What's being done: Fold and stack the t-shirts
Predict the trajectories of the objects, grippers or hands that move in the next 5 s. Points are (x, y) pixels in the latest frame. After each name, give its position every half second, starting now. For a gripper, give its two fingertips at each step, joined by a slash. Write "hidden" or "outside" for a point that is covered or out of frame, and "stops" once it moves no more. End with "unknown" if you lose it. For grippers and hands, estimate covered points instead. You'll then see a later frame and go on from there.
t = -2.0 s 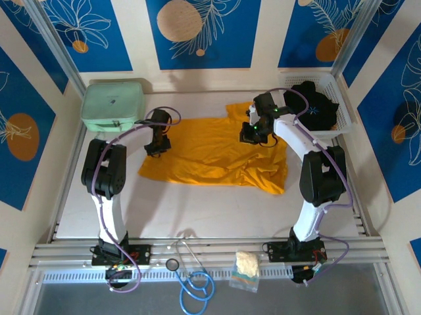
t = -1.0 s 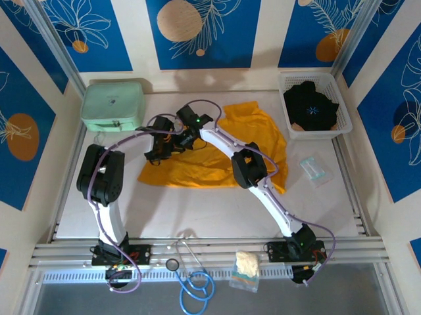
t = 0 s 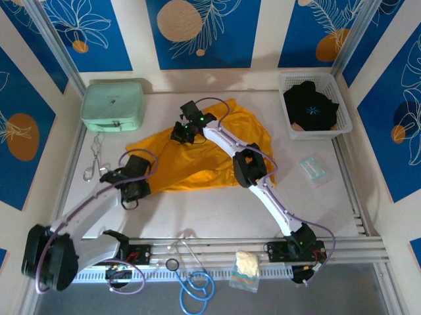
orange t-shirt: (207, 151) (216, 145) (218, 143) (220, 141) (222, 139) (223, 138) (223, 138) (222, 138) (222, 140) (221, 142) (221, 145)
robot's left gripper: (136, 192)/(142, 191) (129, 204)/(139, 199) (147, 177)/(150, 176) (142, 187)/(145, 186) (133, 198)/(137, 195) (173, 130)/(187, 127) (206, 140)/(223, 141) (206, 137)/(224, 137) (203, 136)/(220, 135) (202, 135)/(220, 135) (186, 128)/(208, 128)
robot's right gripper: (173, 140)/(173, 140) (187, 129)/(188, 129) (195, 126)/(195, 126) (203, 127)/(203, 127) (215, 120)/(216, 120) (254, 122)/(266, 127) (266, 169)/(277, 176) (268, 169)/(268, 169) (260, 175)/(260, 175) (242, 218)/(248, 220) (259, 182)/(261, 184)

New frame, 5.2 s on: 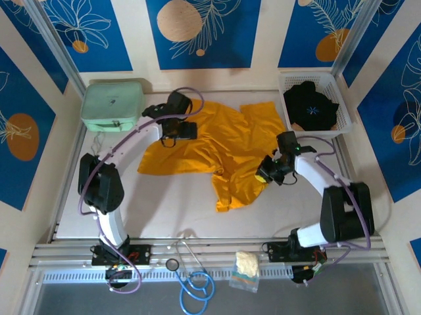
orange t-shirt: (221, 146) (221, 146) (218, 158) (218, 162) (218, 164) (220, 167) (222, 169) stops
robot's left gripper: (170, 134)/(190, 134) (157, 158)/(175, 155) (147, 180)/(166, 175) (141, 191)/(163, 184) (145, 126)/(165, 121) (149, 120)/(167, 117) (154, 119)/(168, 117) (160, 122)/(169, 121) (164, 124)/(165, 124) (159, 130)/(159, 130) (147, 135)/(147, 135)
robot's right gripper: (258, 177)/(258, 178) (253, 180)/(253, 181) (277, 181)/(278, 181) (280, 172)/(281, 172) (257, 139)/(258, 139) (248, 148)/(248, 148) (258, 157)/(258, 157) (257, 158)/(257, 158) (257, 121)/(266, 124) (258, 122)/(266, 123) (250, 139)/(257, 139)

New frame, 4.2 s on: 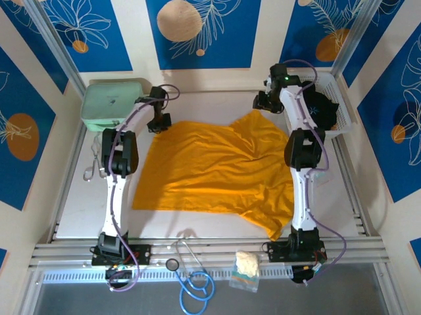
orange t-shirt: (222, 169) (222, 171) (222, 172) (222, 174) (222, 174) (222, 175) (221, 173) (217, 155) (205, 129) (212, 165) (219, 170)
robot's left gripper: (164, 129)/(164, 129) (154, 133)/(154, 133) (147, 134)/(148, 134) (150, 134)/(150, 133) (151, 135)/(151, 134) (152, 137)/(152, 137) (153, 139)/(154, 139) (135, 103)/(136, 102) (73, 116)/(74, 116) (56, 120)/(56, 120) (123, 109)/(123, 109)
robot's right gripper: (256, 109)/(266, 111) (259, 127)/(264, 128) (256, 123)/(265, 124) (260, 120)/(269, 121) (250, 117)/(259, 119) (256, 121)/(262, 122) (258, 123)/(258, 123) (272, 77)/(272, 77) (349, 94)/(350, 94) (365, 95)/(366, 95) (294, 79)/(295, 79)

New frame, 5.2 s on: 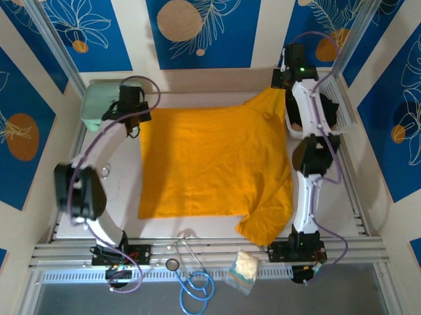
orange t-shirt: (222, 163) (220, 150) (220, 150) (221, 159) (222, 164) stops
robot's left gripper: (138, 111)/(139, 111) (150, 102)/(150, 102) (146, 105)/(146, 105) (143, 120)/(143, 120) (142, 136)/(143, 136) (126, 139)/(149, 134) (141, 131)/(158, 128) (142, 137)/(160, 135) (138, 140)/(158, 137) (124, 167)/(145, 163) (122, 174)/(144, 168)
robot's right gripper: (282, 81)/(282, 81) (271, 92)/(271, 92) (272, 94)/(272, 94) (274, 126)/(274, 126) (279, 143)/(279, 143) (269, 165)/(275, 168) (253, 135)/(260, 137) (253, 136)/(257, 137) (253, 138)/(256, 139) stops

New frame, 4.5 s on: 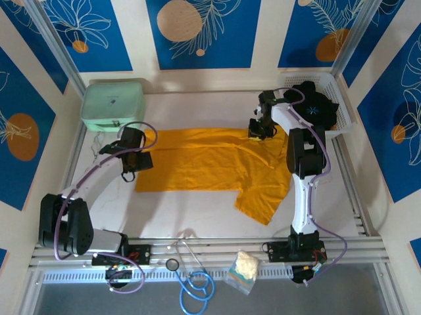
robot's left gripper: (124, 168)/(145, 163) (122, 174)/(144, 168) (122, 174)/(144, 168) (122, 177)/(144, 171) (123, 188)/(143, 181) (131, 192)/(143, 186) (138, 184)/(139, 183) (140, 183)/(140, 183) (141, 179)/(141, 178) stops
robot's right gripper: (252, 138)/(254, 139) (251, 140)/(256, 141) (253, 142)/(253, 143) (240, 157)/(240, 157) (236, 159)/(243, 160) (250, 156)/(254, 157) (262, 147)/(264, 147) (266, 208)/(267, 202) (265, 231)/(264, 224) (264, 229)/(264, 221) (262, 220)/(262, 220)

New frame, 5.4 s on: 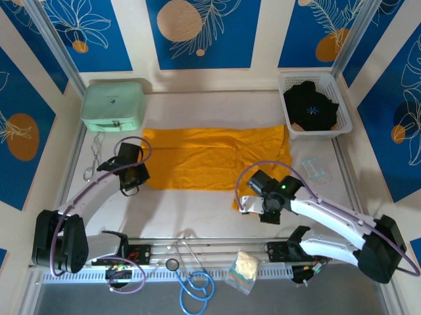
robot's left gripper: (141, 178)/(141, 178) (133, 185)/(134, 185) (132, 190)/(132, 190) (132, 166)/(133, 166) (128, 165)/(143, 159) (120, 161)/(142, 153) (121, 167)/(143, 158) (121, 167)/(143, 158) (120, 166)/(142, 158) (137, 153)/(153, 150) (142, 164)/(156, 161)
robot's right gripper: (265, 213)/(265, 213) (281, 215)/(281, 214) (277, 186)/(277, 186) (273, 144)/(273, 144) (264, 137)/(266, 132) (256, 144)/(265, 143) (247, 161)/(256, 163) (245, 164)/(250, 165) (230, 146)/(236, 147) (244, 150)/(250, 152) (265, 169)/(265, 170)

